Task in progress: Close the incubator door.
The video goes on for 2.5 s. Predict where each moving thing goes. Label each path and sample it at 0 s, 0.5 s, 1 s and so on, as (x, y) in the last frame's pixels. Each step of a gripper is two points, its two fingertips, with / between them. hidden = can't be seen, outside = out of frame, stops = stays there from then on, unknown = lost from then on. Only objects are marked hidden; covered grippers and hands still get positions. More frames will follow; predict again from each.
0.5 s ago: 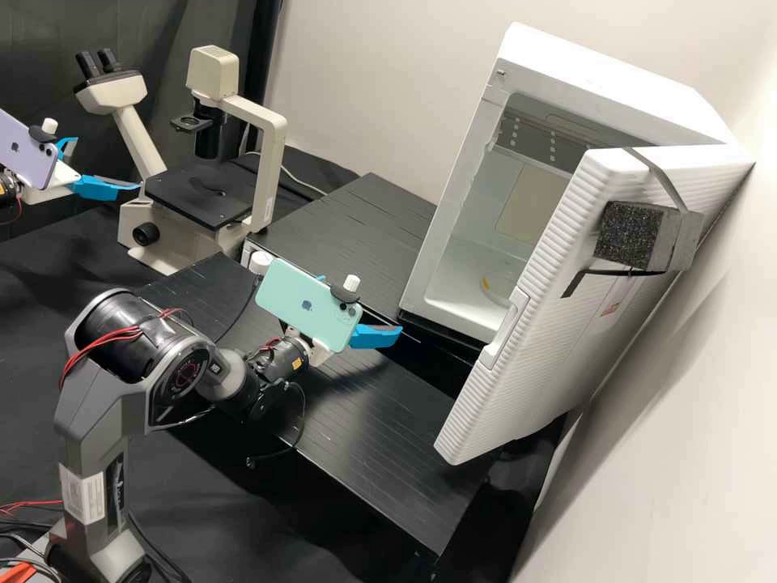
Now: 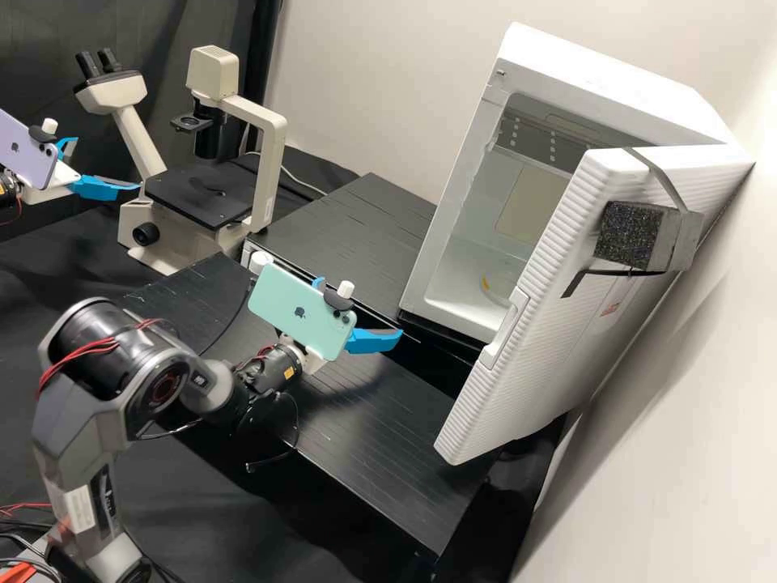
white ribbed incubator door: (585, 295) (585, 295) (585, 295) (585, 295) (580, 290) (557, 244)
right blue gripper: (403, 332)/(324, 278) (442, 332)/(352, 250) (481, 387)/(403, 292) (521, 442)/(454, 334) (505, 425)/(441, 316) (444, 329)/(354, 249)

